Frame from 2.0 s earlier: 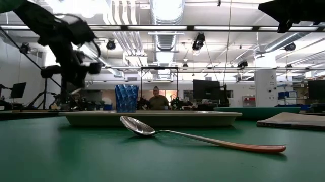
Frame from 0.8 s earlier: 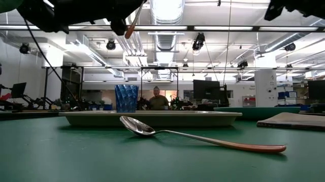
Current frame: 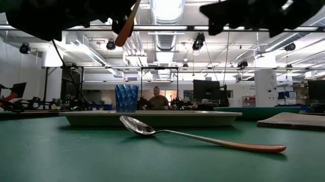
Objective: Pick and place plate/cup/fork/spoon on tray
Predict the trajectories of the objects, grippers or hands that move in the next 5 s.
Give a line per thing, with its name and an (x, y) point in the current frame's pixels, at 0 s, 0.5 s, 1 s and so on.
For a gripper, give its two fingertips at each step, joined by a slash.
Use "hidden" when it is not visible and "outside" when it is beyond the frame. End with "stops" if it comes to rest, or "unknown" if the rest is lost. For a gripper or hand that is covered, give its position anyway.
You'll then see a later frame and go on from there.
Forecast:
fork with orange handle: (133, 13) (132, 14) (132, 15) (132, 14) (135, 9) (135, 5) (134, 6) (134, 5) (132, 5) (141, 19) (164, 55)
robot's right gripper: outside (181, 6)/(181, 6) (177, 9)/(177, 9) (177, 9)/(176, 10) outside outside outside outside outside outside (158, 17)/(158, 17)

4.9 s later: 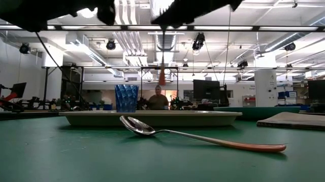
fork with orange handle: (163, 52) (168, 66) (171, 80) (169, 94) (167, 100) hidden hidden hidden hidden hidden hidden
robot's left gripper: outside (122, 2)/(122, 2) (122, 4)/(122, 4) outside (114, 0)/(114, 0) stops
robot's right gripper: (152, 4)/(152, 4) (162, 41)/(162, 41) (147, 58)/(147, 58) (143, 74)/(143, 74) (137, 79)/(137, 79) (135, 79)/(137, 79) (133, 71)/(136, 72) (151, 75)/(150, 75) (159, 90)/(158, 90) (163, 106)/(162, 104) (164, 111)/(163, 110)

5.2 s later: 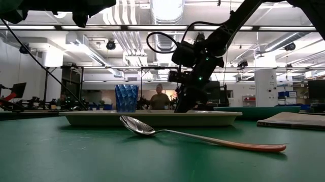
fork with orange handle: hidden hidden (156, 99) (153, 101) (147, 104) (146, 107) (148, 111) (147, 114) stops
robot's right gripper: (164, 111)/(164, 110) (161, 107)/(161, 107) (148, 90)/(148, 90) (138, 81)/(138, 81) (122, 79)/(122, 79) (132, 91)/(132, 91) (131, 97)/(131, 97) (131, 98)/(131, 98) (131, 98)/(131, 98) (131, 98)/(131, 98) (131, 86)/(132, 87)

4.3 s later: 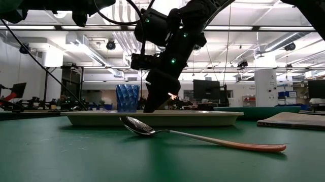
robot's left gripper: (114, 1)/(114, 1) (114, 1)/(114, 1) (114, 1)/(114, 1) (114, 1)/(114, 1) (119, 9)/(119, 9) (148, 19)/(148, 19) (141, 84)/(141, 83) (149, 84)/(149, 84) (156, 95)/(156, 95) (153, 105)/(153, 105) (156, 107)/(157, 107)
robot's right gripper: (131, 98)/(131, 98) (129, 95)/(130, 94) (143, 68)/(144, 69) (158, 64)/(159, 66) (172, 49)/(172, 50) (197, 34)/(197, 35) (204, 34)/(204, 35) (199, 60)/(200, 61) (195, 68)/(196, 69) (194, 65)/(194, 66) (194, 65)/(195, 66)

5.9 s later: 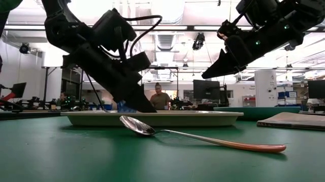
fork with orange handle: (146, 115) (146, 115) (146, 115) (146, 115) (146, 115) (146, 115) (145, 115) (142, 115) (140, 115) stops
robot's left gripper: (153, 111)/(153, 111) (152, 99)/(152, 99) (135, 90)/(135, 90) (130, 98)/(130, 98) (134, 60)/(134, 60) (130, 32)/(130, 32) (130, 34)/(130, 34) stops
robot's right gripper: (194, 66)/(195, 67) (194, 66)/(195, 66) (182, 50)/(182, 52) (149, 75)/(150, 76) (134, 78)/(135, 79) (128, 89)/(128, 89) (124, 97)/(124, 97) (118, 88)/(118, 88) (107, 100)/(107, 100) (105, 93)/(105, 93) (118, 78)/(118, 78)

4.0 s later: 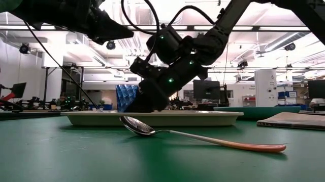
teal plate: (257, 113) (257, 113) (257, 113) (257, 113) (257, 113) (257, 113) (257, 113) (257, 113) (254, 109) (250, 104) (246, 99)
robot's right gripper: (107, 100)/(107, 100) (105, 93)/(105, 93) (118, 78)/(118, 78) (176, 59)/(176, 59) (218, 75)/(218, 75) (232, 94)/(235, 95) (223, 107)/(228, 107) (225, 120)/(229, 119) (227, 117)/(227, 117) (228, 112)/(229, 112) (222, 90)/(222, 90)

